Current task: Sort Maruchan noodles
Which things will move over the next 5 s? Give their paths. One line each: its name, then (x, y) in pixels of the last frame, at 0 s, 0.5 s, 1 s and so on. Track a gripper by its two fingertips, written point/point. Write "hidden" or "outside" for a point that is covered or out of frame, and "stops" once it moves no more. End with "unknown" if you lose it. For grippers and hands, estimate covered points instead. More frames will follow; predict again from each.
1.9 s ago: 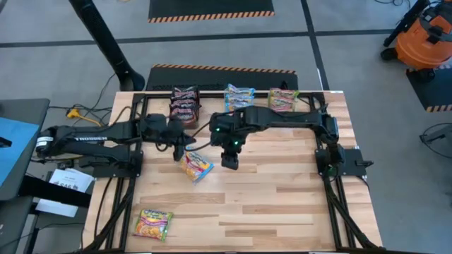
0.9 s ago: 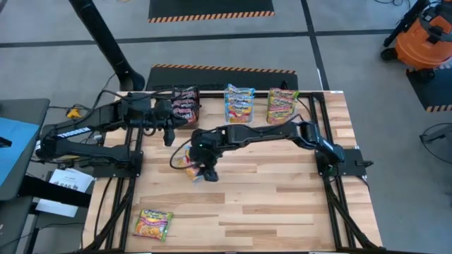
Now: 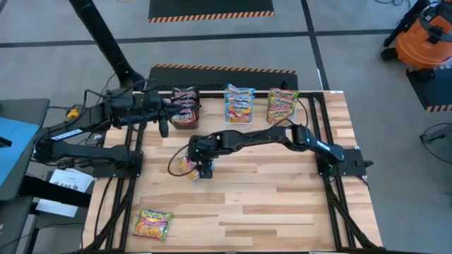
blue Maruchan noodle packet: (196, 165) (195, 165) (199, 163) (216, 146) (225, 134) (231, 125) (237, 116) stops
robot's right gripper: (194, 169)/(193, 157) (196, 171)/(197, 160) (197, 168)/(197, 168) (210, 152)/(210, 152) (227, 124)/(227, 124) (238, 111)/(238, 110) (244, 110)/(244, 109) (241, 113)/(241, 113) stops

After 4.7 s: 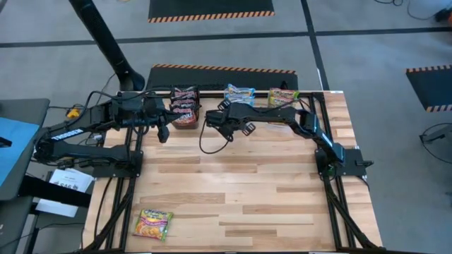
robot's right gripper: (240, 113)/(239, 112) (240, 115)/(238, 114) (241, 117)/(238, 113) (240, 114)/(239, 110) (240, 112)/(239, 108) (244, 106)/(245, 102) (245, 102)/(246, 96) (244, 108)/(247, 100) (245, 114)/(248, 106) (245, 112)/(245, 112) (247, 108)/(247, 108)

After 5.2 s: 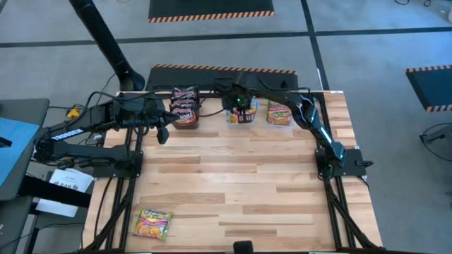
robot's right gripper: (245, 107)/(245, 107) (246, 115)/(246, 114) (245, 113)/(245, 112) (245, 110)/(244, 103) (236, 120)/(236, 114) (230, 119)/(230, 113) (231, 119)/(231, 113) (234, 120)/(234, 114) (230, 123)/(231, 118) (236, 127)/(237, 122) (233, 140)/(234, 135)

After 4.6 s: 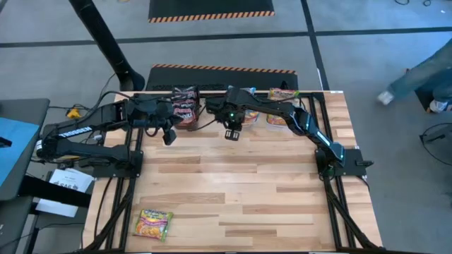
robot's left gripper: (183, 119)/(183, 119) (181, 125)/(181, 126) (175, 134)/(175, 136) (159, 150)/(160, 153) (151, 167)/(152, 171) (145, 175)/(146, 181) (139, 187)/(138, 195) (144, 203)/(142, 213) (152, 210)/(150, 220) (155, 220)/(152, 229) (157, 219)/(154, 228)
robot's right gripper: (237, 129)/(239, 124) (233, 143)/(234, 137) (232, 152)/(232, 146) (233, 161)/(234, 155) (233, 165)/(234, 159) (234, 169)/(235, 163) (233, 172)/(235, 166) (232, 172)/(233, 166) (232, 171)/(233, 165) (231, 173)/(232, 167) (225, 180)/(227, 173)

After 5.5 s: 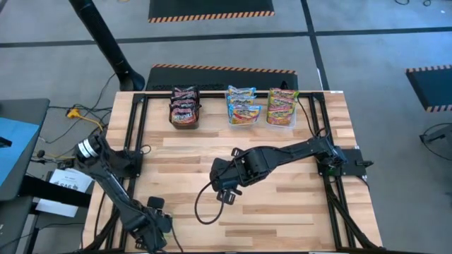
green Maruchan noodle packet: (154, 224) (155, 224) (164, 211) (173, 198) (185, 177) (198, 158) (206, 149) (212, 143) (214, 140) (216, 137) (217, 134)
robot's left gripper: (156, 221)/(153, 231) (157, 222)/(155, 227) (161, 220)/(161, 220) (173, 203)/(173, 203) (187, 177)/(187, 177) (200, 157)/(200, 157) (208, 146)/(208, 146) (213, 145)/(213, 145) (215, 141)/(215, 141) (217, 138)/(217, 138) (219, 132)/(219, 132)
robot's right gripper: (223, 181)/(225, 175) (223, 181)/(225, 175) (217, 175)/(219, 169) (214, 153)/(216, 148) (225, 128)/(228, 124) (227, 105)/(231, 99) (232, 99)/(237, 95) (227, 120)/(233, 116) (221, 129)/(227, 126) stops

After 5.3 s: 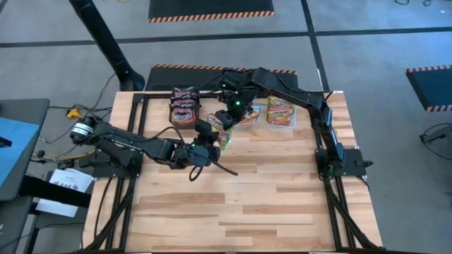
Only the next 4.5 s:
green Maruchan noodle packet: (218, 132) (220, 132) (227, 129) (243, 122) (258, 113) (276, 112) (287, 113) (285, 113) stops
robot's left gripper: (219, 132)/(219, 132) (220, 131)/(220, 132) (219, 129)/(220, 134) (203, 126)/(205, 132) (190, 126)/(192, 132) stops
robot's right gripper: (224, 130)/(225, 130) (224, 130)/(226, 129) (227, 128)/(228, 128) (241, 121)/(242, 120) (254, 106)/(255, 104) (276, 114)/(277, 113) (292, 118)/(293, 116) (287, 117)/(288, 116) (283, 113)/(283, 112) (289, 121)/(289, 119)

